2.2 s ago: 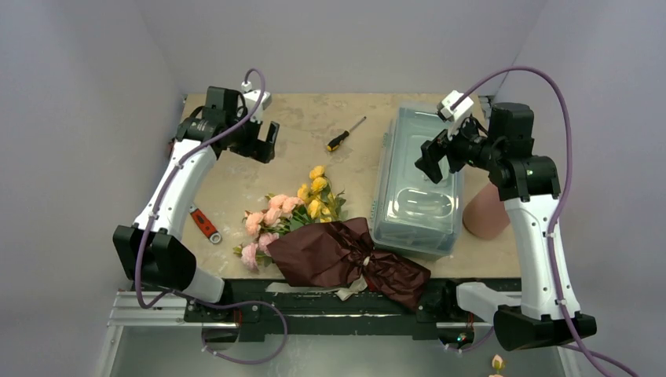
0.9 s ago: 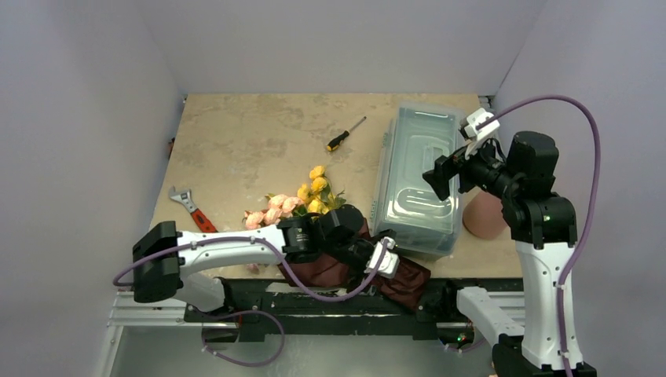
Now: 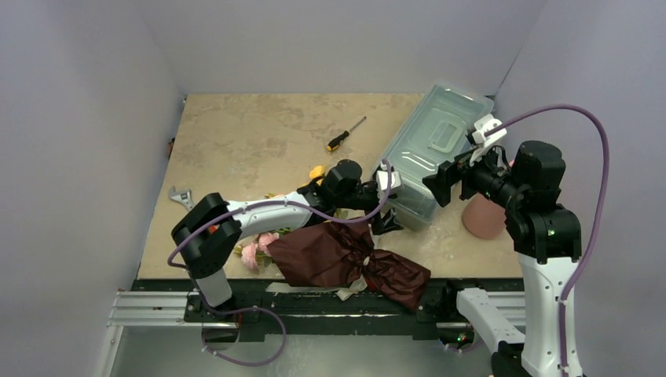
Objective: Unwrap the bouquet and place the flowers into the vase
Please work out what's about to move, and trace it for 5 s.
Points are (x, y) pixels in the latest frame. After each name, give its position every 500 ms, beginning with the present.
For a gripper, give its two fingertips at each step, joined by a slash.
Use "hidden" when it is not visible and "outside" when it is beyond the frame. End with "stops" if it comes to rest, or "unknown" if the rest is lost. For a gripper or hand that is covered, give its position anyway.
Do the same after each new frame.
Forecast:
flower bouquet in maroon wrapping: (327, 242) (327, 242) (327, 242) (327, 242) (327, 242) (327, 242) (327, 242) (327, 242) (332, 236) (324, 185) (321, 167)
cream ribbon: (352, 273) (352, 273) (352, 273) (352, 273) (352, 273) (352, 273) (352, 273) (352, 273) (350, 270) (350, 226) (351, 210)
translucent plastic storage box: (435, 155) (443, 141) (451, 127) (454, 121) (454, 121) (454, 121) (468, 123) (479, 125) stops
black and yellow screwdriver: (344, 135) (344, 135) (344, 135) (344, 135) (344, 135) (344, 135) (344, 135) (344, 135) (344, 135) (341, 120) (346, 106)
robot's left gripper: (397, 197)/(403, 226) (423, 189)/(427, 218) (445, 172)/(451, 200) (421, 167)/(424, 201) (319, 154)/(331, 188) (294, 186)/(304, 219) (291, 202)/(294, 235) (289, 235)/(283, 265) (299, 227)/(299, 247) (292, 175)/(300, 191) (291, 162)/(296, 185)
robot's right gripper: (424, 177)/(455, 157) (428, 163)/(461, 146) (436, 152)/(471, 141) (441, 117)/(476, 109) (387, 113)/(411, 95) (381, 147)/(394, 126) (410, 159)/(422, 137) (430, 157)/(444, 135) (415, 153)/(431, 133) (405, 149)/(422, 131) (380, 148)/(394, 135)

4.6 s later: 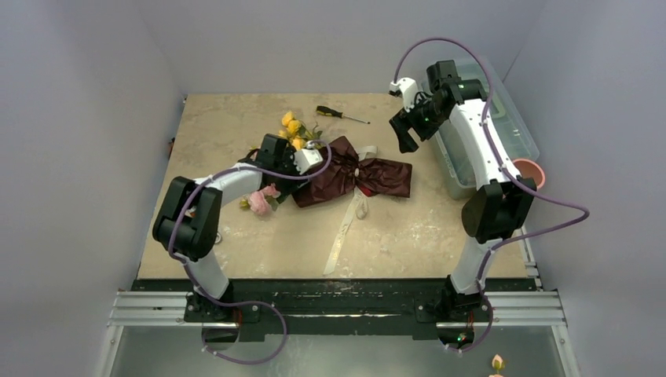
cream ribbon: (351, 210) (351, 210) (351, 210) (347, 221) (338, 230) (334, 231) (336, 229) (336, 229) (332, 230) (325, 230) (320, 231)
black and yellow screwdriver: (340, 115) (349, 102) stops
robot's left gripper: (287, 170)/(297, 187) (289, 160)/(295, 183) (293, 197)/(302, 216) (310, 220)/(327, 228) (313, 208)/(331, 207) (309, 197)/(317, 195) (316, 189)/(317, 188) (307, 200)/(324, 195) (321, 192)/(330, 189) (331, 172)/(332, 172) (339, 155)/(340, 155)
robot's right gripper: (401, 151)/(418, 134) (374, 149)/(387, 137) (359, 147)/(366, 140) (355, 163)/(357, 161) (349, 190)/(351, 188) (351, 179)/(354, 177) (354, 184)/(356, 182) (355, 171)/(357, 169) (361, 171)/(363, 169) (345, 182)/(346, 181) (336, 183)/(342, 180)

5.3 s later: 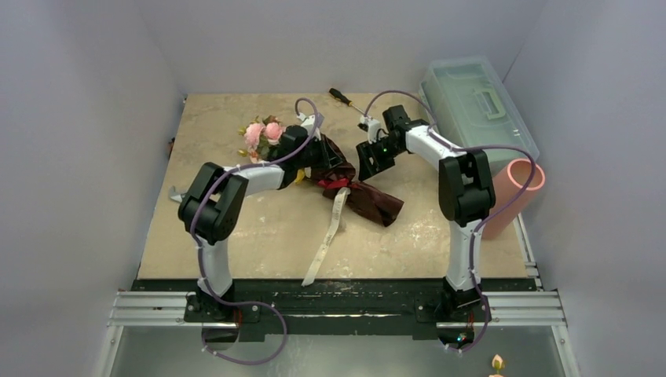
flower bouquet in maroon wrapping: (316, 169) (321, 158) (323, 150) (323, 150) (324, 149) (328, 149) (322, 155) (315, 161) stops
cream ribbon: (331, 231) (340, 213) (343, 204) (343, 204) (345, 204) (347, 203) (333, 195) (324, 195) (327, 200) stops
robot's left gripper: (341, 160)/(342, 160) (346, 144)/(359, 145) (321, 118)/(342, 122) (288, 161)/(307, 160) (288, 167)/(307, 164) (289, 169)/(308, 165) (289, 159)/(307, 159) (286, 159)/(301, 165) (283, 180)/(294, 196) (300, 201)/(302, 222) (305, 192)/(305, 209)
robot's right gripper: (359, 180)/(370, 174) (370, 151)/(384, 143) (374, 153)/(387, 146) (359, 152)/(373, 142) (339, 165)/(353, 152) (350, 165)/(352, 164) (334, 177)/(334, 177) (328, 172)/(328, 173) (334, 173)/(345, 176) (357, 160)/(372, 156) (362, 177)/(376, 173)

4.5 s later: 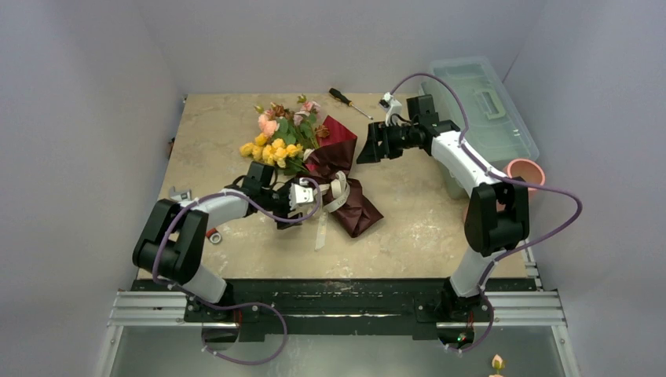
cream ribbon: (331, 199) (331, 198) (331, 197) (330, 196) (328, 196) (324, 195) (318, 194) (314, 194) stops
robot's left gripper: (300, 201)/(302, 222) (305, 192)/(305, 209) (295, 210)/(295, 211) (289, 190)/(289, 191) (298, 153)/(298, 153) (300, 139)/(300, 140) (284, 154)/(297, 169) (305, 160)/(314, 169) (304, 159)/(314, 166) (308, 162)/(315, 167) (314, 168)/(314, 168)
robot's right gripper: (357, 161)/(372, 158) (362, 177)/(376, 173) (363, 177)/(376, 172) (361, 175)/(373, 169) (319, 157)/(328, 144) (307, 162)/(307, 161) (304, 154)/(304, 154) (303, 154)/(303, 154) (303, 157)/(303, 157) (303, 157)/(303, 156) (301, 157)/(308, 153)

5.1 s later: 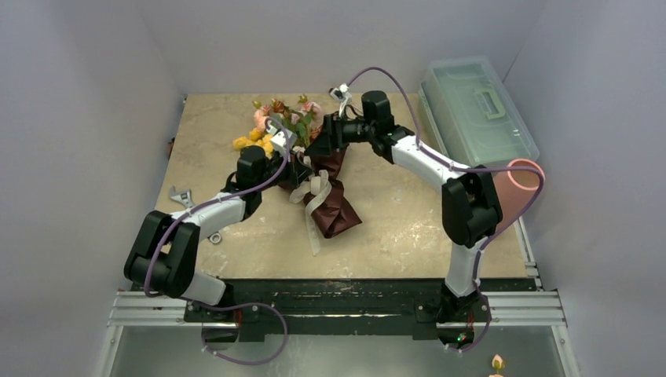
cream ribbon: (312, 196) (312, 197) (311, 199) (308, 198) (304, 192) (301, 186) (299, 182) (298, 184) (298, 187) stops
robot's left gripper: (314, 169)/(314, 169) (315, 173)/(315, 173) (317, 175)/(318, 175) (311, 162)/(312, 162) (289, 125)/(290, 125) (270, 93)/(271, 93) (253, 70)/(253, 70) (241, 54)/(242, 54) (243, 102)/(243, 102) (244, 116)/(245, 116) (243, 116)/(244, 116)
robot's right gripper: (306, 152)/(315, 147) (337, 185)/(348, 180) (324, 198)/(337, 191) (326, 202)/(339, 194) (327, 202)/(340, 193) (327, 202)/(340, 193) (328, 202)/(340, 194) (328, 203)/(340, 194) (324, 198)/(337, 189) (323, 188)/(330, 183) (323, 192)/(323, 192)

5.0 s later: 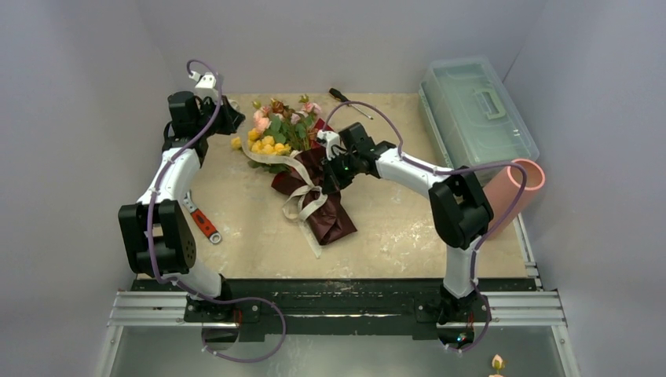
cream ribbon: (296, 191) (303, 187) (299, 183) (311, 184) (316, 192) (320, 200) (321, 200) (321, 200) (321, 200) (323, 198) (325, 196)
robot's left gripper: (243, 116)/(244, 116) (238, 118)/(239, 118) (208, 114)/(208, 114) (180, 130)/(180, 130) (176, 146)/(177, 146) (200, 163)/(220, 181) (301, 171)/(308, 201) (318, 170)/(327, 199) (316, 176)/(325, 204) (314, 182)/(321, 210) (312, 181)/(319, 207)
robot's right gripper: (323, 192)/(323, 192) (332, 172)/(333, 171) (374, 167)/(375, 167) (402, 164)/(402, 164) (419, 169)/(419, 168) (403, 182)/(420, 169) (343, 189)/(350, 176) (337, 192)/(341, 183) (338, 198)/(338, 198) (341, 187)/(341, 186) (349, 176)/(349, 176)

